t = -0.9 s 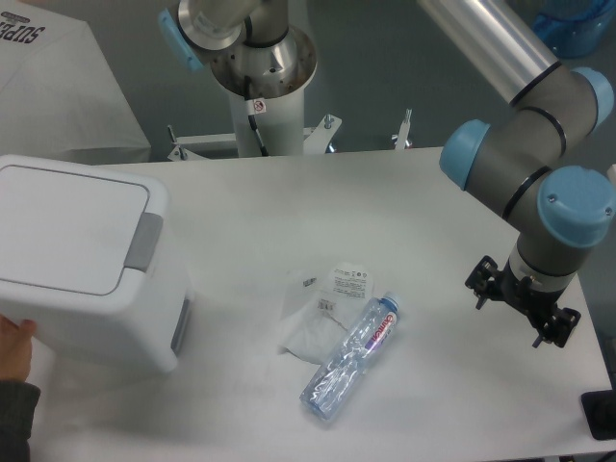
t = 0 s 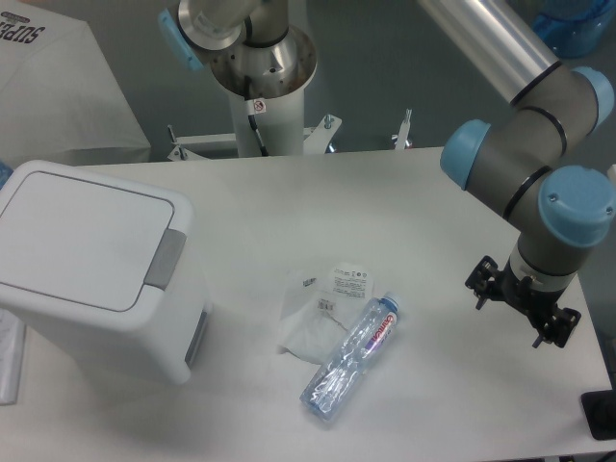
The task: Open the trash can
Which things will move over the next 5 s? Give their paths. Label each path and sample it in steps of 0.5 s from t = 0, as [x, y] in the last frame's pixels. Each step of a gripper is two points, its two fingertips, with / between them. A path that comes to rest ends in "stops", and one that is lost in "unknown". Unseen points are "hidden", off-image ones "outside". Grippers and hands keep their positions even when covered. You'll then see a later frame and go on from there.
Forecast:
white trash can lid: [81, 240] [81, 240] [81, 240] [81, 240] [81, 240] [81, 240] [81, 240] [81, 240] [80, 238] [78, 235] [28, 198]
gripper: [537, 340]/[484, 305] [532, 341]/[480, 305] [505, 345]/[453, 308] [461, 340]/[406, 309] [395, 337]/[330, 314] [286, 324]/[218, 287] [240, 308]/[176, 269] stops

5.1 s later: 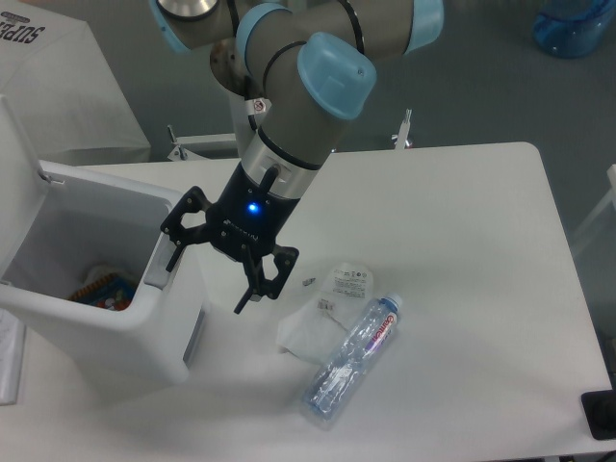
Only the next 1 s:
gripper: [238, 307]/[176, 269] [257, 310]/[193, 272] [397, 351]/[336, 328]

